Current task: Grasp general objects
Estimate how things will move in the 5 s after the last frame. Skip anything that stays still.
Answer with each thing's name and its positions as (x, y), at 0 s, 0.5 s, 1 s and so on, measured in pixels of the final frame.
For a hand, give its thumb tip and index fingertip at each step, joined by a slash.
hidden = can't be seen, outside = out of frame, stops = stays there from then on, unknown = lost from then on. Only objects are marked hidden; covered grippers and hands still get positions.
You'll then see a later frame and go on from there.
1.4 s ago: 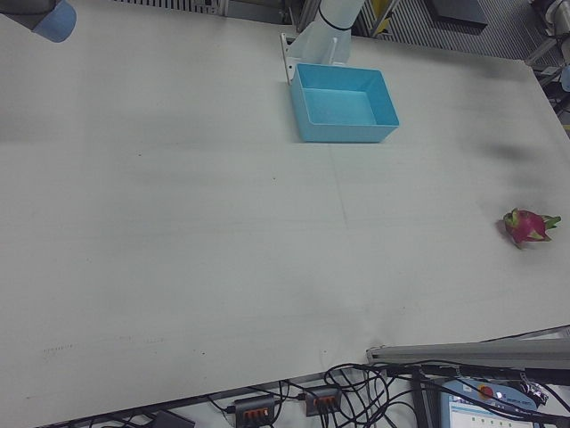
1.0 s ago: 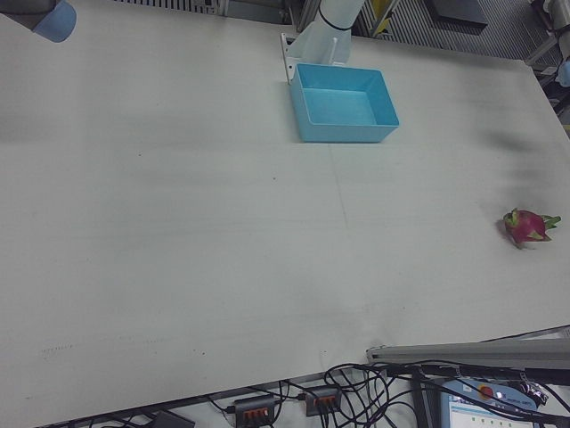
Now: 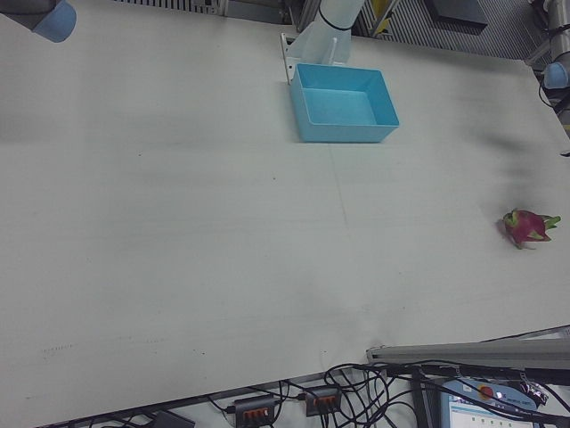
pink dragon fruit: (529, 226) (529, 226) (529, 226) (529, 226) (529, 226) (529, 226) (529, 226) (528, 225) (528, 224) (529, 223) (539, 213)
white robot hand: outside outside (516, 193)/(526, 245) (513, 195)/(528, 248) (508, 198)/(530, 253) (506, 201)/(533, 257) (507, 203)/(533, 258) (510, 204)/(526, 253) (513, 204)/(518, 247) (514, 203)/(516, 242) (514, 200)/(521, 241)

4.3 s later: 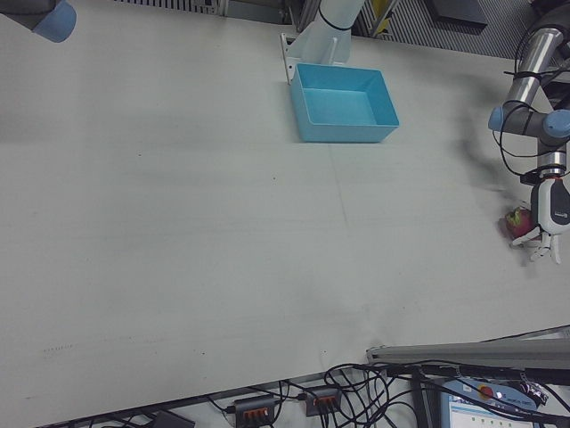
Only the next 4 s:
pink dragon fruit: (527, 224) (532, 220) (551, 199) (564, 176) (524, 138) (466, 102) (423, 76) (398, 60) (372, 44)
white robot hand: (515, 205)/(513, 243) (514, 200)/(521, 241) outside outside (520, 116)/(501, 135) (467, 85)/(445, 95) (423, 60)/(400, 64) (397, 44)/(373, 47) (370, 29)/(345, 29)

